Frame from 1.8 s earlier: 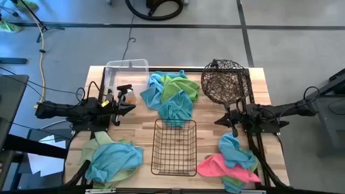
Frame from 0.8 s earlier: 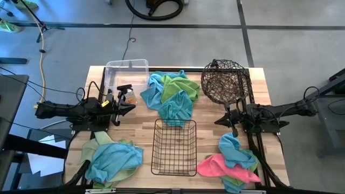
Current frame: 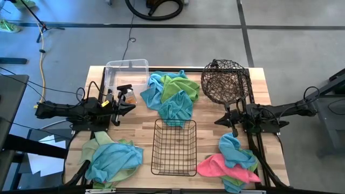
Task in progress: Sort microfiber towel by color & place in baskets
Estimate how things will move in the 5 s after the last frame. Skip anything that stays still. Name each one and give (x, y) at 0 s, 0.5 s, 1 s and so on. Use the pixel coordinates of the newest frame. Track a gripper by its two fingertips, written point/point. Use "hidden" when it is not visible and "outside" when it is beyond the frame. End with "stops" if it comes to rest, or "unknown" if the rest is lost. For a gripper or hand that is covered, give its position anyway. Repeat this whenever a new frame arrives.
rectangular black wire basket: (174, 148) (174, 148) (174, 148) (174, 148) (174, 148) (174, 148) (174, 148) (174, 148) (174, 148) (168, 147) (161, 145)
robot's left gripper: (136, 107)/(136, 107) (136, 107)/(136, 107) (136, 107)/(136, 107) (136, 107)/(136, 107) (136, 107)/(136, 107) (135, 106)/(135, 106) (127, 94)/(127, 94) (154, 94)/(156, 98) (168, 103)/(169, 111) (173, 101)/(174, 109) (168, 97)/(169, 105)

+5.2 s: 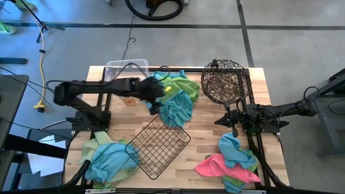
rectangular black wire basket: (158, 145) (158, 145) (159, 146) (163, 148) (166, 150) (169, 152) (167, 148) stops
robot's left gripper: (160, 98)/(162, 106) (129, 117)/(128, 126) (128, 141)/(128, 141) (139, 155)/(139, 155) (150, 160)/(150, 160) (168, 128)/(168, 128) (157, 125)/(157, 125) (164, 121)/(164, 121) (170, 103)/(170, 103) (172, 101)/(171, 104) (174, 96)/(174, 106)

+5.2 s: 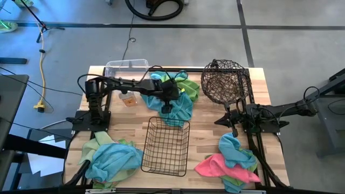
teal microfiber towel: (176, 109) (176, 109) (176, 105) (173, 92) (158, 70) (146, 62) (138, 67) (131, 73) (132, 78) (133, 82) (133, 82)
robot's left gripper: (174, 97)/(173, 107) (172, 98)/(171, 106) (175, 99)/(175, 99) (173, 83)/(173, 83) (151, 56)/(151, 56) (131, 46)/(131, 46) (122, 58)/(122, 58) (121, 64)/(121, 64) (126, 72)/(126, 72) (128, 75)/(128, 75) (126, 72)/(131, 72)

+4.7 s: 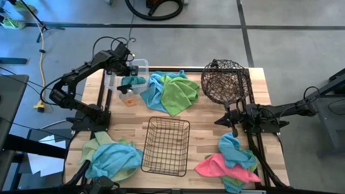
light blue microfiber towel: (113, 161) (113, 161) (113, 161) (113, 161) (113, 161) (113, 161) (113, 161) (113, 161) (113, 161) (114, 161) (121, 155)
robot's left gripper: (127, 75)/(129, 75) (127, 65)/(133, 65) (134, 46)/(140, 47) (147, 41)/(151, 46) (164, 77)/(165, 86) (161, 105)/(159, 115) (149, 128)/(144, 138) (134, 165)/(129, 176) (121, 157)/(118, 166) (120, 157)/(119, 163) (116, 159)/(116, 159)

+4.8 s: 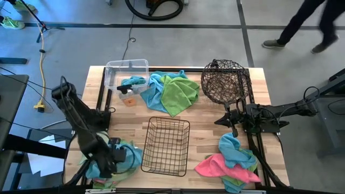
light blue microfiber towel: (114, 161) (131, 148) (140, 116) (135, 61) (130, 69) (132, 73) (133, 77) stops
robot's left gripper: (117, 162)/(117, 162) (122, 147)/(122, 147) (143, 111)/(143, 111) (127, 54)/(127, 54) (123, 59)/(123, 59) (127, 64)/(127, 64) (130, 72)/(130, 72) (129, 81)/(129, 81) (128, 81)/(130, 81) (126, 74)/(132, 73) (132, 50)/(139, 51)

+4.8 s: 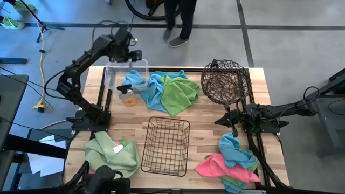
robot's left gripper: (128, 60)/(136, 60) (143, 52)/(149, 54) (161, 84)/(164, 90) (164, 101)/(166, 108) (150, 94)/(151, 101) (143, 93)/(144, 101) stops
robot's right gripper: (214, 123)/(214, 123) (214, 123)/(214, 123) (214, 123)/(214, 123) (215, 121)/(215, 121) (233, 98)/(233, 98) (223, 87)/(223, 87) (216, 97)/(218, 93) (226, 133)/(233, 126) (229, 153)/(236, 147) (230, 158)/(236, 151) (235, 158)/(236, 157)

